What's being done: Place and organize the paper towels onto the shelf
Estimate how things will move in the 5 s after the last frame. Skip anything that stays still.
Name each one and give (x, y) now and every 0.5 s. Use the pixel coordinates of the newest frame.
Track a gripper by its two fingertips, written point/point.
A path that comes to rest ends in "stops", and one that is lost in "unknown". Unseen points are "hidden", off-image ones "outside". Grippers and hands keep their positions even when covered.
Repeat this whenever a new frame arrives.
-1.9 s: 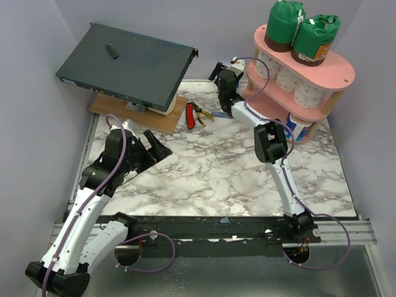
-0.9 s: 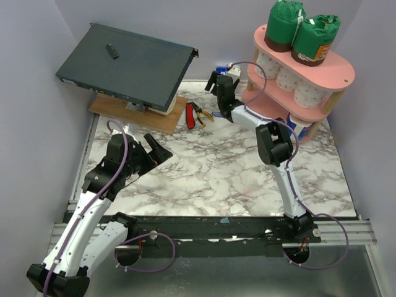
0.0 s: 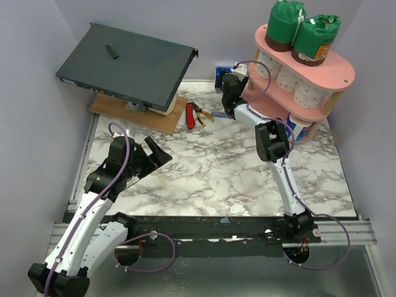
blue tissue pack: (226, 78) (219, 78) (214, 80) (209, 82) stops
robot's left gripper: (154, 167)/(171, 157) (155, 168)/(171, 158) (155, 168)/(171, 158) (149, 169)/(165, 159) (140, 179)/(155, 169) (136, 182)/(151, 171) stops
robot's right gripper: (222, 78)/(237, 83) (215, 77)/(229, 81) (199, 90)/(213, 94) (197, 91)/(208, 97) (179, 100)/(187, 107) (170, 97)/(176, 105) (161, 99)/(168, 107) (160, 99)/(168, 107) (163, 103)/(172, 110) (160, 89)/(170, 94) (159, 93)/(170, 99)

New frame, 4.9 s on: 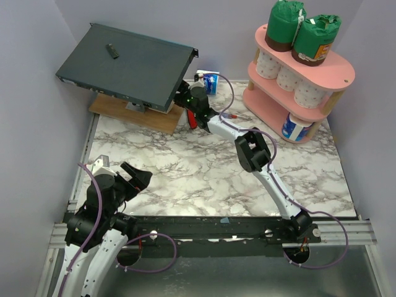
cream wrapped paper roll: (161, 101) (161, 101) (160, 102) (161, 104) (171, 114) (197, 132) (226, 151) (236, 161) (241, 168) stops
robot's left gripper: (135, 183)/(150, 173) (135, 183)/(150, 172) (135, 183)/(151, 173) (135, 184)/(151, 173) (135, 183)/(150, 173) (142, 180)/(155, 171) (163, 179)/(175, 172) (182, 178)/(197, 174) (191, 175)/(206, 172) stops
robot's right gripper: (159, 91)/(169, 96) (159, 95)/(169, 101) (158, 100)/(166, 106) (161, 103)/(164, 105) (171, 112)/(174, 114) (198, 130)/(201, 131) (230, 149)/(235, 149) (239, 163)/(244, 162) (234, 168)/(245, 164) (240, 146)/(262, 150) (246, 157)/(265, 163)

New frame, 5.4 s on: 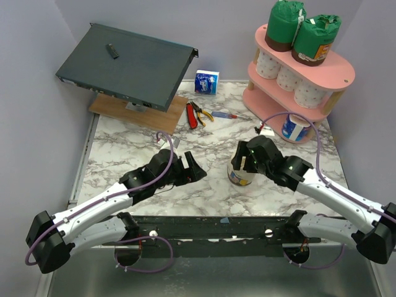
cream wrapped paper roll: (242, 168) (242, 168) (242, 168) (242, 168) (242, 168) (243, 168) (251, 138) (280, 101) (307, 63) (332, 58) (341, 56)
robot's right gripper: (233, 161)/(250, 162) (227, 160)/(244, 157) (235, 154)/(253, 153) (249, 160)/(264, 163) (248, 162)/(261, 165) (250, 163)/(256, 165) (263, 134)/(269, 136) (307, 98)/(313, 102) (319, 63)/(326, 68) (349, 58)/(355, 63) (349, 58)/(354, 63)

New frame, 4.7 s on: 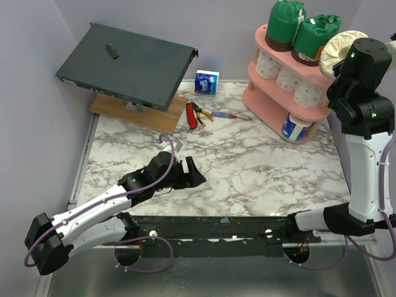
robot's right gripper: (354, 59)/(359, 64) (350, 59)/(354, 65) (353, 61)/(357, 67) (354, 63)/(357, 69) (352, 59)/(356, 68) (350, 52)/(357, 68) (351, 49)/(359, 66) (351, 49)/(359, 67) (338, 45)/(350, 67) (283, 78)/(299, 86) (269, 124)/(283, 130)

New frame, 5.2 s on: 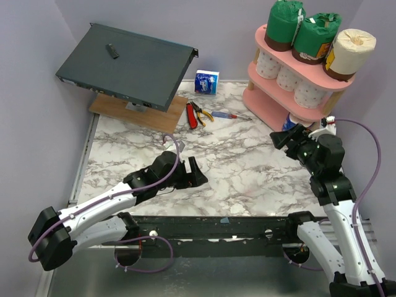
cream wrapped paper roll: (349, 54) (349, 54) (349, 54) (349, 54) (349, 54) (349, 54) (349, 54) (349, 54) (337, 55) (327, 56) (323, 56)
pink three-tier shelf: (296, 87) (296, 87) (296, 87) (296, 87) (296, 87) (296, 87) (296, 87) (296, 87) (290, 85) (286, 83) (285, 83)
robot's left gripper: (191, 181)/(207, 179) (195, 178)/(210, 176) (196, 177)/(211, 176) (191, 179)/(206, 179) (187, 177)/(202, 176) stops
robot's right gripper: (272, 134)/(285, 141) (275, 143)/(288, 154) (298, 143)/(306, 160) (317, 151)/(317, 168) (327, 133)/(325, 150) (330, 131)/(328, 147) (326, 125)/(325, 141) (323, 123)/(322, 139) (312, 123)/(313, 138) (298, 124)/(301, 138) (294, 126)/(299, 139)

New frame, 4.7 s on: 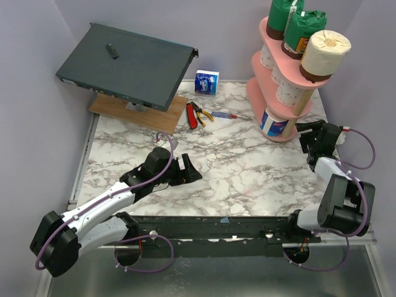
cream wrapped paper roll: (324, 56) (322, 56) (322, 56) (322, 56) (322, 56) (322, 57) (321, 58) (319, 64) (316, 69) stops
pink three-tier shelf: (285, 83) (285, 83) (285, 83) (285, 83) (285, 83) (285, 83) (285, 84) (284, 89) (283, 93) stops
robot's left gripper: (187, 178)/(201, 176) (187, 179)/(202, 176) (187, 178)/(202, 176) (188, 179)/(202, 176) (188, 178)/(202, 175) (188, 178)/(202, 176) (188, 178)/(202, 175) (189, 178)/(204, 175) (201, 176)/(215, 174) (213, 168)/(227, 165) (227, 149)/(238, 144)
robot's right gripper: (296, 125)/(300, 138) (293, 127)/(300, 139) (294, 112)/(307, 121) (288, 106)/(301, 111) (294, 104)/(307, 110) (296, 104)/(302, 106) (293, 105)/(299, 108) (289, 112)/(295, 115) (283, 119)/(289, 122) (276, 127)/(286, 132) (273, 143)/(283, 147)

